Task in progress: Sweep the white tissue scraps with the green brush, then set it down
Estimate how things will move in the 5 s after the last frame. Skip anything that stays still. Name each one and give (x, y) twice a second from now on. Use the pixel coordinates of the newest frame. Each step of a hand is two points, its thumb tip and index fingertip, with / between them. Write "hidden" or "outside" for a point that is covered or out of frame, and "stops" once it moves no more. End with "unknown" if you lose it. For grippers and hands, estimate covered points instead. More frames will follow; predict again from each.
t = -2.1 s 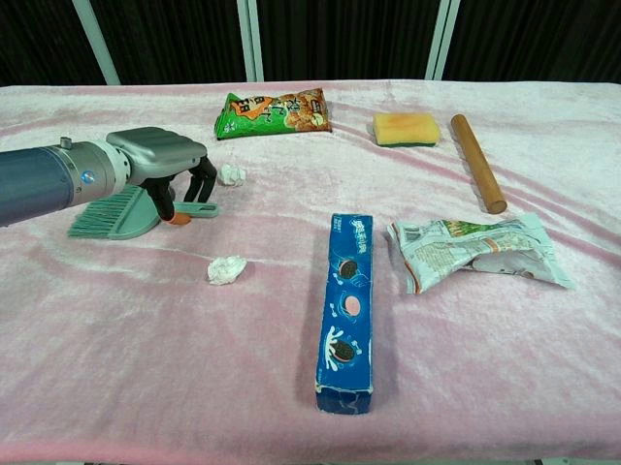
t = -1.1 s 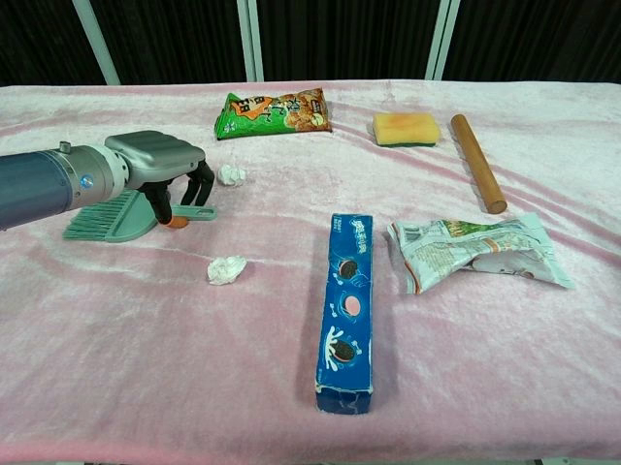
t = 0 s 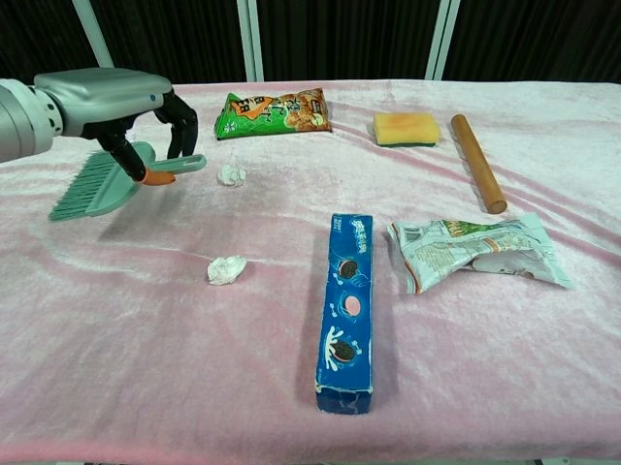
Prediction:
green brush: (115, 182) (145, 200) (190, 226) (206, 225) (231, 247) (277, 217) (310, 145) (256, 118) (204, 142) (236, 152) (292, 126)
white tissue scrap: (226, 269) (226, 269) (226, 269) (226, 269) (231, 269) (268, 262) (317, 241) stops
five-fingered robot hand: (173, 179)/(186, 156) (197, 172)/(205, 147) (241, 194)/(244, 167) (252, 188)/(251, 162) (278, 209)/(279, 185) (314, 179)/(310, 161) (337, 88)/(326, 66) (287, 66)/(281, 42) (240, 110)/(241, 90) (271, 120)/(271, 104) (320, 81)/(314, 69)

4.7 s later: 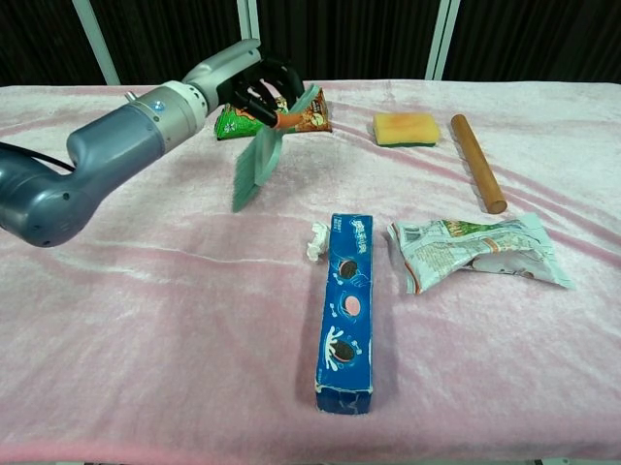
green brush: (266, 153) (315, 103) (327, 90) (287, 143) (329, 135) (346, 113) (294, 123) (209, 163) (159, 201) stops
white tissue scrap: hidden hidden (307, 183) (307, 183) hidden (354, 181) stops
five-fingered robot hand: (300, 118)/(298, 102) (337, 48)/(328, 41) (347, 31)/(336, 25) (320, 106)/(315, 89) (360, 87)/(351, 71) (375, 60)/(365, 44) (330, 89)/(329, 71) (256, 157)/(266, 140) (209, 208)/(229, 189) (206, 197)/(242, 161) (132, 154)/(170, 87)

